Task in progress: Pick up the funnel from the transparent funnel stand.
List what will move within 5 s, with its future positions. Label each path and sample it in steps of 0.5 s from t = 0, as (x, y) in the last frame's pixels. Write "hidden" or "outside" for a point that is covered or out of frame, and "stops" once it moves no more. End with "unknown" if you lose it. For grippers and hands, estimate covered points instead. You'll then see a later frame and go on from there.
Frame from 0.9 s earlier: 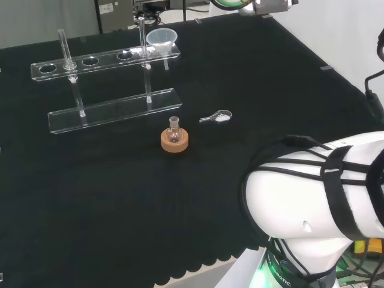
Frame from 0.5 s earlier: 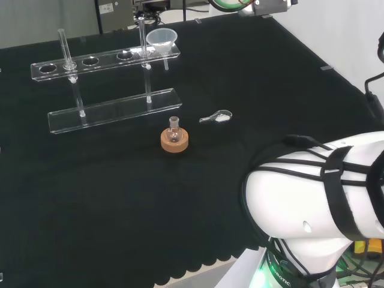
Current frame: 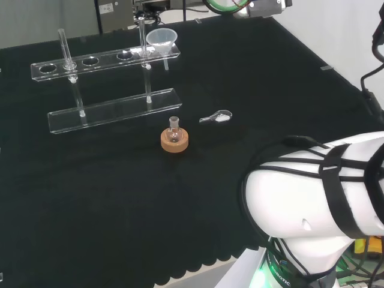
robot's hand: outside outside outside outside outside (151, 2) (155, 13) (156, 19) (156, 24) (156, 25) (156, 29)

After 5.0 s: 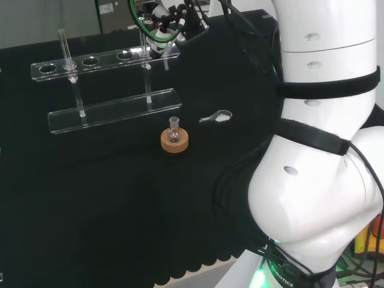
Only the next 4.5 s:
translucent plastic funnel: (163, 43) (163, 43) (163, 43) (163, 43) (163, 46) (163, 43) (165, 35) (167, 25) (172, 18) (180, 17)
robot's hand: (156, 29) (156, 32) (159, 32) (164, 35) (162, 35) (164, 37) (163, 28) (166, 18) (171, 9) (180, 5)

